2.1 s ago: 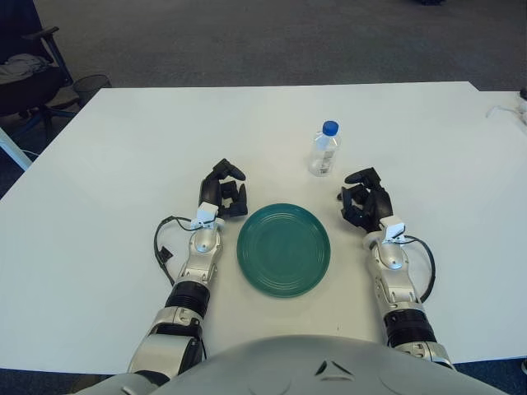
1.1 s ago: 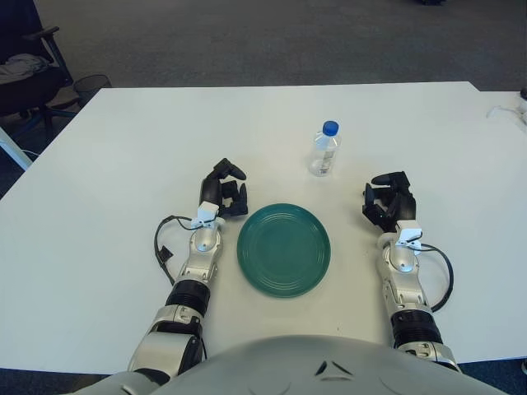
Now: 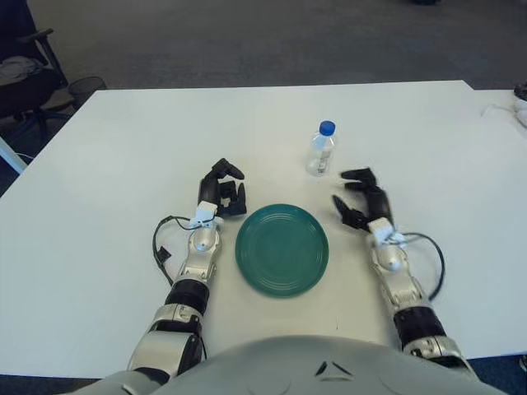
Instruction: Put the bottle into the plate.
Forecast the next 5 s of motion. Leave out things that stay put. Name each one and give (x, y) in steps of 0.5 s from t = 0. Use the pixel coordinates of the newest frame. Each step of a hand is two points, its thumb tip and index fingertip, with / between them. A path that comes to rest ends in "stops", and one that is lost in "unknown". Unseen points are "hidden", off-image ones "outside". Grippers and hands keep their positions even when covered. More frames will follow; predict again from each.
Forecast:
hand on the right: (333, 195)/(341, 174) (311, 199)/(338, 150) (313, 191)/(347, 139) (317, 187)/(355, 137) (321, 184)/(361, 138) (323, 178)/(364, 139) (319, 173)/(359, 138) (314, 171)/(354, 137) (312, 171)/(349, 136) (308, 170)/(343, 135) (299, 158)/(333, 129)

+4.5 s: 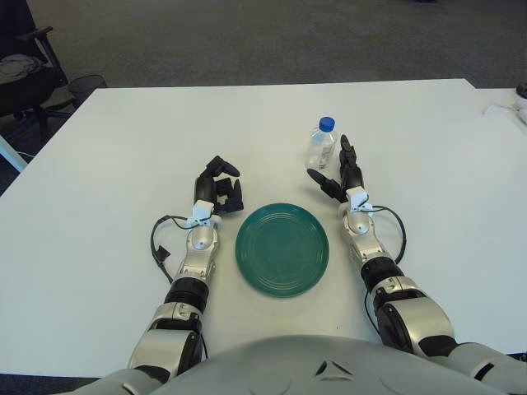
clear plastic bottle with blue cap: (321, 147) (314, 143) (308, 139) (306, 138) (306, 138) (306, 138) (303, 139) (295, 143) (294, 144) (293, 144) (293, 133)
hand on the left: (237, 179)/(239, 175) (236, 179)/(238, 175) (233, 179)/(235, 175) (227, 179)/(229, 175) (221, 179)/(223, 174) (220, 179)/(222, 175) stops
hand on the right: (308, 170)/(343, 135) (299, 158)/(333, 129) (292, 147)/(324, 125) (290, 142)/(322, 124) (291, 141)/(321, 124) (290, 140)/(320, 125) (291, 140)/(310, 131) (287, 146)/(304, 137) (287, 147)/(303, 137) (287, 148)/(303, 138) (287, 139)/(303, 127)

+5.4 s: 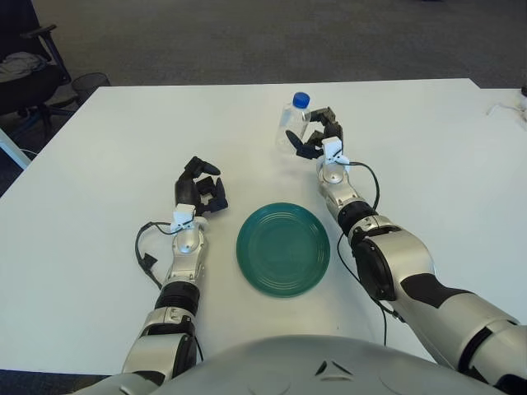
clear plastic bottle with blue cap: (292, 124) (286, 109) (278, 109) (262, 170) (268, 188) (271, 188) (277, 182) (283, 179) (292, 174) (293, 193) (292, 223)
hand on the right: (287, 131)/(304, 118) (281, 121)/(302, 99) (276, 125)/(298, 91) (264, 189)/(273, 145) (273, 206)/(273, 160) (276, 205)/(277, 160) (280, 199)/(283, 156) (285, 196)/(289, 154) (295, 193)/(299, 150) (295, 213)/(296, 170) (297, 246)/(292, 202)

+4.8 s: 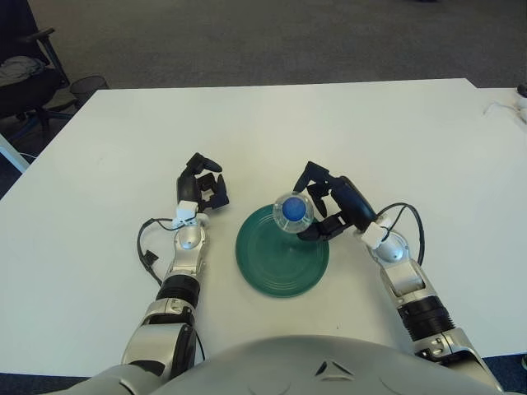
clear plastic bottle with blue cap: (293, 212) (291, 239) (291, 244) (292, 239) (293, 236) (294, 232) (281, 231) (264, 231) (251, 231) stops
hand on the right: (297, 235)/(294, 192) (297, 263)/(289, 218) (299, 267)/(289, 222) (300, 260)/(290, 217) (300, 257)/(290, 214) (301, 253)/(292, 210) (301, 250)/(288, 200) (300, 248)/(283, 189) (300, 246)/(279, 179) stops

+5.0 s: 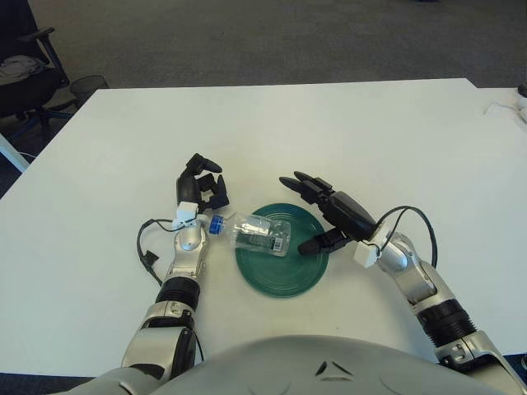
hand on the right: (298, 249)/(279, 178) (308, 239)/(290, 172) (307, 240)/(289, 172) (307, 240)/(289, 171) (306, 240)/(288, 171) (306, 240)/(288, 171) (306, 240)/(288, 171) (306, 239)/(289, 171) (306, 238)/(289, 170) (315, 217)/(301, 160) (323, 197)/(314, 150)

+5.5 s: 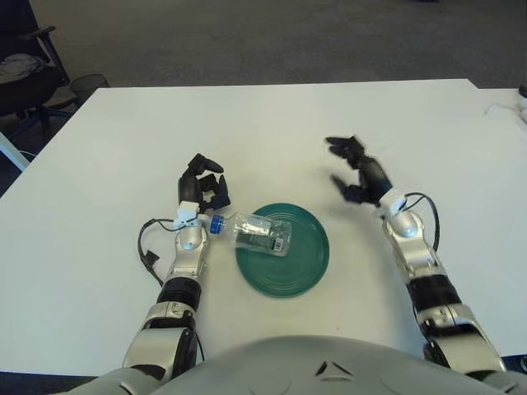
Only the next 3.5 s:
hand on the right: (331, 176)/(326, 139) (353, 165)/(352, 137) (375, 155)/(379, 136) (384, 144)/(386, 135) (363, 145)/(363, 138) (350, 157)/(351, 144) (339, 167)/(341, 146) (329, 173)/(333, 146)

